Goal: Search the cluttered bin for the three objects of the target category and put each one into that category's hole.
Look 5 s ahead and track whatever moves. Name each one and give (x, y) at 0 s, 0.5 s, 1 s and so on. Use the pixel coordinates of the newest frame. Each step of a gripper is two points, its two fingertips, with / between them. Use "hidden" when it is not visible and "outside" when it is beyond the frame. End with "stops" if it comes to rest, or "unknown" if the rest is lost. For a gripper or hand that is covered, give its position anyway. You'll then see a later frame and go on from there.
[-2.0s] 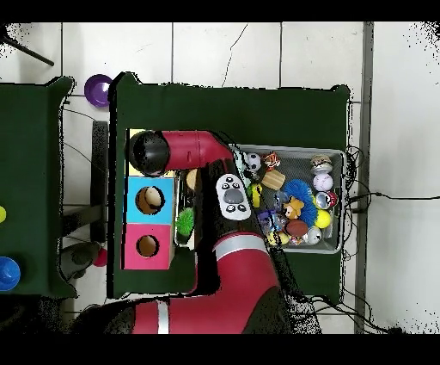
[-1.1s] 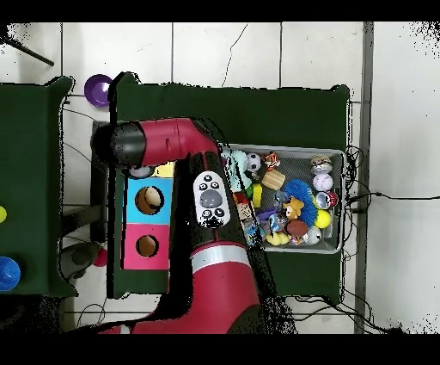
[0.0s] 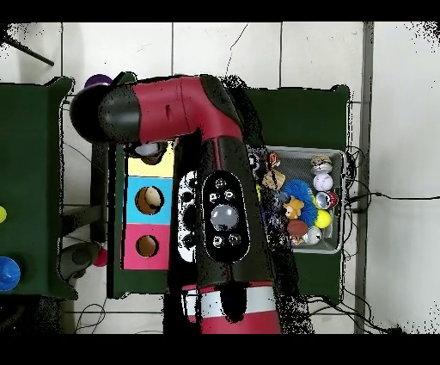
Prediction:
robot gripper: (146, 149)/(172, 147) (178, 148)/(204, 146) (197, 148)/(223, 145) (201, 149)/(227, 148) (207, 153)/(233, 152) (216, 158)/(242, 157) (226, 161)/(251, 161) (232, 166)/(255, 166) (226, 171)/(249, 173) (217, 177)/(239, 178) (225, 182)/(247, 182)

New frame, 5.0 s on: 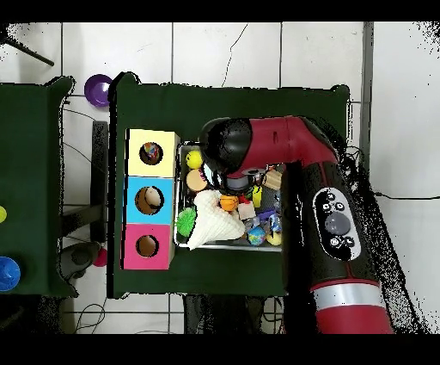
robot gripper: (225, 182)/(247, 182) (234, 179)/(257, 178) (240, 176)/(264, 174) (251, 171)/(274, 166) (252, 165)/(274, 159) (251, 166)/(272, 160) (256, 165)/(276, 158) (273, 165)/(293, 160) (283, 169)/(303, 165) (287, 178)/(306, 176) (289, 190)/(308, 188)

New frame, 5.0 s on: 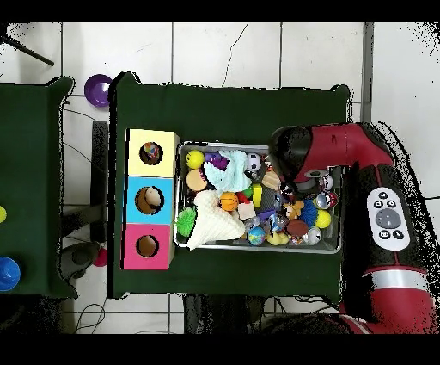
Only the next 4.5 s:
robot gripper: (289, 190)/(308, 188) (289, 189)/(309, 187) (289, 187)/(307, 185) (289, 194)/(308, 192) (290, 200)/(309, 197) (293, 205)/(314, 204) (299, 216)/(322, 216) (299, 231)/(321, 232) (295, 243)/(315, 244) (297, 248)/(317, 248)

